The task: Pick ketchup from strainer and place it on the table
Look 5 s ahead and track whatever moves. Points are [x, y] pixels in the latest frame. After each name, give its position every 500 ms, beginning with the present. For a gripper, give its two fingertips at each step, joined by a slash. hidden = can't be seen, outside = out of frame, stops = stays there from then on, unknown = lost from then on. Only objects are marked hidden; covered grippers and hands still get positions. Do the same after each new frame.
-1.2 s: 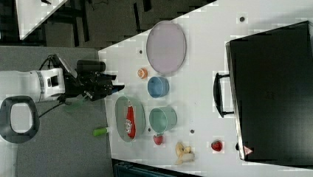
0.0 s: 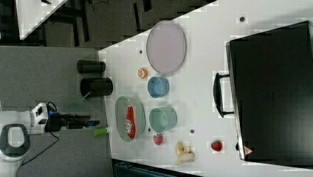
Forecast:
red ketchup bottle: [130, 121] [130, 121] [130, 121] [130, 121] [130, 121] [129, 119] [120, 119] [96, 114] [103, 97] [128, 73] [149, 73]
black robot gripper: [99, 123]/[90, 117] [111, 124]/[102, 120] [123, 125]/[113, 123] [130, 126]/[121, 124] [132, 125]/[126, 123] [133, 124]/[127, 123] [126, 125]/[117, 124] [102, 121]/[93, 120] [110, 105]/[100, 102] [135, 83]/[125, 78] [155, 83]/[145, 78]

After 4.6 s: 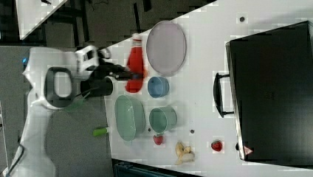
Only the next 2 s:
red ketchup bottle: [135, 66] [154, 76] [173, 86] [184, 90] [190, 92]
black robot gripper: [142, 76]/[132, 71] [160, 86]/[150, 81] [178, 95]/[168, 91] [190, 97]/[180, 95] [197, 99]/[186, 96]

